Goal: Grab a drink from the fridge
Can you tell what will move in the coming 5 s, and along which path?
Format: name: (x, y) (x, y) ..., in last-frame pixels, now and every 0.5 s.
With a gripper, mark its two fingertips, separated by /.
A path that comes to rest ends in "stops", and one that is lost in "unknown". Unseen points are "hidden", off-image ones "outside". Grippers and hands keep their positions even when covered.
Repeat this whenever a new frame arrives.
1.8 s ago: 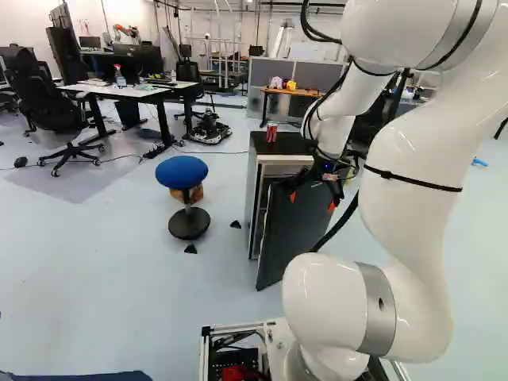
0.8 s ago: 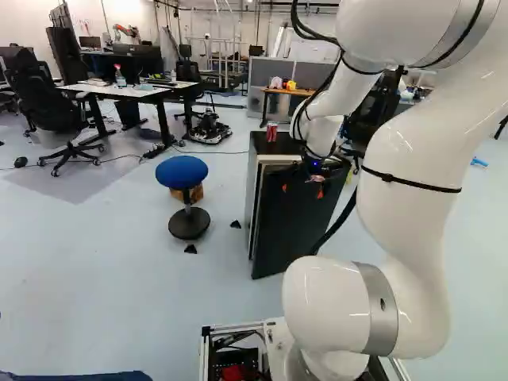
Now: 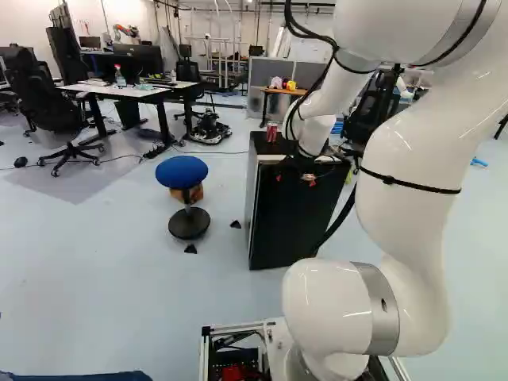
robot's right gripper: (281, 174)/(311, 179) (280, 172)/(309, 177) (277, 172)/(307, 176) (276, 171)/(305, 174) (276, 169)/(305, 172) (277, 169)/(306, 173) (279, 175)/(309, 179) (280, 168)/(311, 172) (280, 152)/(311, 155) (282, 136)/(312, 139) (279, 128)/(309, 131)

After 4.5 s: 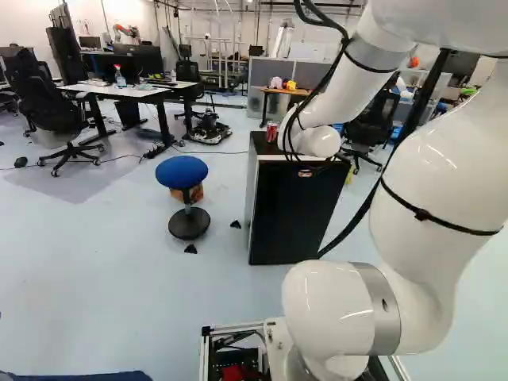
robot's right gripper: (282, 136)/(312, 139) (279, 128)/(309, 131) (273, 125)/(303, 127) (271, 124)/(299, 125) (269, 122)/(297, 123) (268, 123)/(295, 124) (267, 124)/(293, 125) (265, 125)/(291, 126) (264, 126)/(289, 128) stops

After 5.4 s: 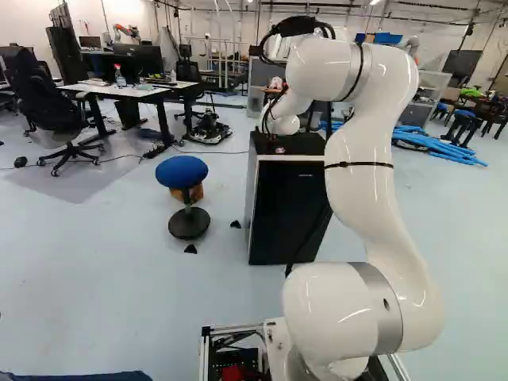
robot's right gripper: (261, 127)/(284, 128) (261, 128)/(284, 128) (261, 124)/(284, 125) (261, 129)/(284, 130) (261, 127)/(284, 128) (265, 127)/(278, 127) (268, 124)/(276, 124) stops

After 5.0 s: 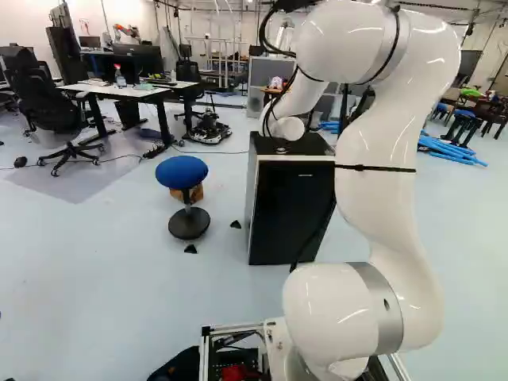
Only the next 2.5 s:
robot's right gripper: (268, 120)/(277, 120) (268, 125)/(278, 125) (269, 134)/(280, 135) (270, 147)/(282, 147) (271, 158)/(283, 157) (272, 165)/(285, 165)

